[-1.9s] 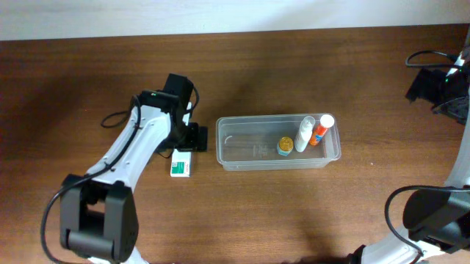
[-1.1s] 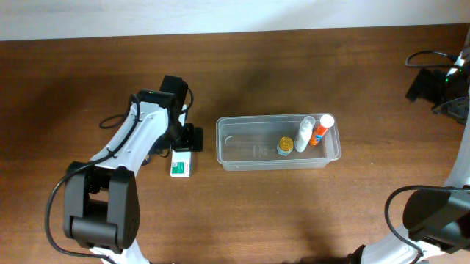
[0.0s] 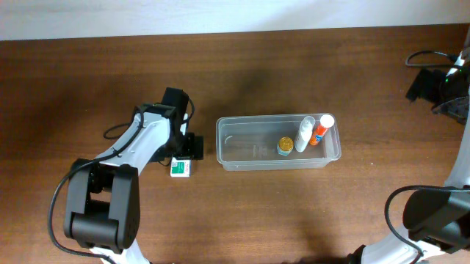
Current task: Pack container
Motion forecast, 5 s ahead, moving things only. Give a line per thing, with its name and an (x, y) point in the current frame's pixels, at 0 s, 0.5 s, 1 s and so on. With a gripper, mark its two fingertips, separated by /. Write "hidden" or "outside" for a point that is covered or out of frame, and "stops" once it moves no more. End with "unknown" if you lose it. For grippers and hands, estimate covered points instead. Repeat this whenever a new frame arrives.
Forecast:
white and green box: (181, 157) (181, 157) (181, 157) (181, 157) (181, 153) (205, 145) (235, 138) (248, 139) (249, 146) (250, 152) (250, 155)
robot's left gripper: (165, 158)/(198, 157) (166, 160)/(198, 159) (168, 160)/(197, 158) (174, 159)/(190, 159) (175, 157)/(189, 156) (175, 118)/(190, 118) (217, 118)/(229, 127) (257, 132)/(262, 147) (253, 134)/(256, 149) (253, 131)/(256, 149) (255, 112)/(263, 140)

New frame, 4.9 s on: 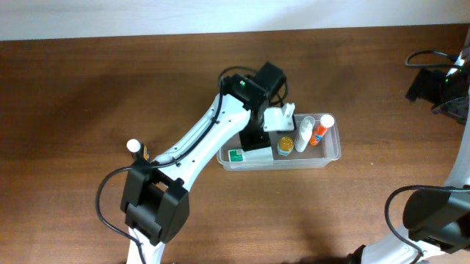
robot's left gripper: (255, 122)/(260, 146) (200, 81)/(233, 104) (124, 97)/(165, 98) (120, 131)/(158, 126) (126, 158)/(161, 150) (128, 152)/(162, 144) (124, 156)/(158, 148) (128, 153)/(154, 148) (133, 154)/(151, 151) (136, 153)/(147, 152) (137, 154)/(147, 153)

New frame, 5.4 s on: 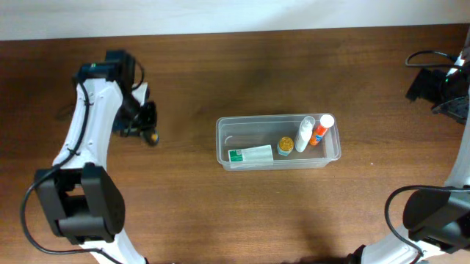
dark bottle with white cap: (148, 133) (221, 105) (245, 115) (265, 124) (266, 129) (265, 131) stops
robot's left gripper: (143, 135)/(154, 133) (214, 105)/(225, 109) (254, 107)/(261, 116) (261, 118)/(266, 128) (263, 125)/(266, 134) (264, 124)/(267, 134) (262, 130)/(265, 139) (260, 129)/(263, 139) (259, 127)/(264, 141) (264, 109)/(271, 124) (242, 90)/(258, 105)

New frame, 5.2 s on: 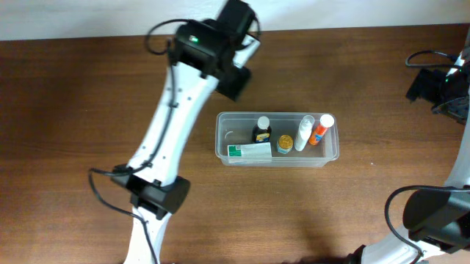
robot's left gripper: (218, 79)/(238, 90) (164, 114)/(190, 121) (133, 165)/(179, 175) (121, 187)/(168, 196) (145, 154)/(185, 173) (124, 156)/(166, 166) (112, 161)/(155, 165) (107, 166)/(151, 167) (111, 169)/(153, 169) stops

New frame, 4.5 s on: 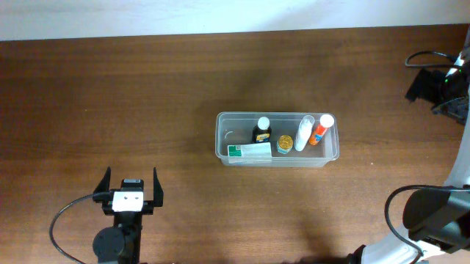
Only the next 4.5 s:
robot's right gripper: (412, 100)/(453, 118) (412, 100)/(453, 118) (412, 100)/(453, 118) (423, 89)/outside (369, 105)/(415, 115) (334, 146)/(373, 147) (329, 155)/(365, 152) (329, 157)/(365, 155) (332, 159)/(369, 158) (332, 159)/(369, 158)

